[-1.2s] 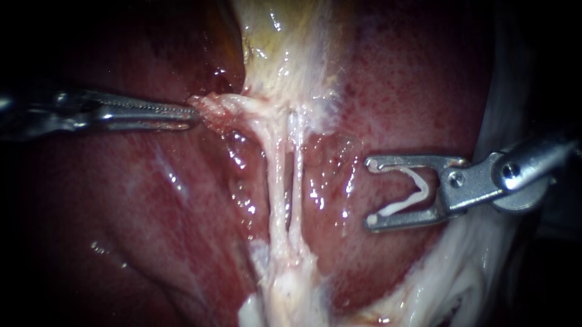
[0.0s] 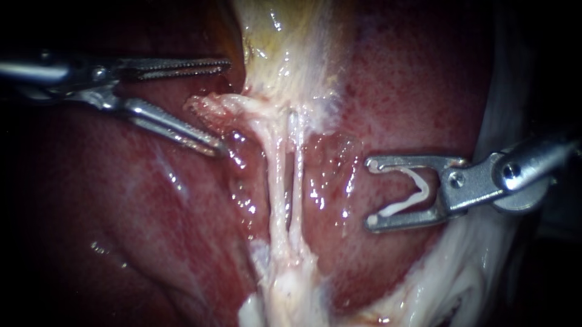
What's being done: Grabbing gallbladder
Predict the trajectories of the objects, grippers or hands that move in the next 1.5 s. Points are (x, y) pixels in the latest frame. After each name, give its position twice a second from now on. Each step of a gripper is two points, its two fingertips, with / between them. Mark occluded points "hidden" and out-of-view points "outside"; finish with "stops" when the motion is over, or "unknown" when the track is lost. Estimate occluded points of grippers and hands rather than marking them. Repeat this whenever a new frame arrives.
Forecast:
yellowish gallbladder: (280, 57) (280, 57) (273, 54) (262, 48)
left gripper: (229, 65)/(225, 153) (237, 92)/(238, 130) (213, 88)/(216, 99) (189, 66)/(189, 75)

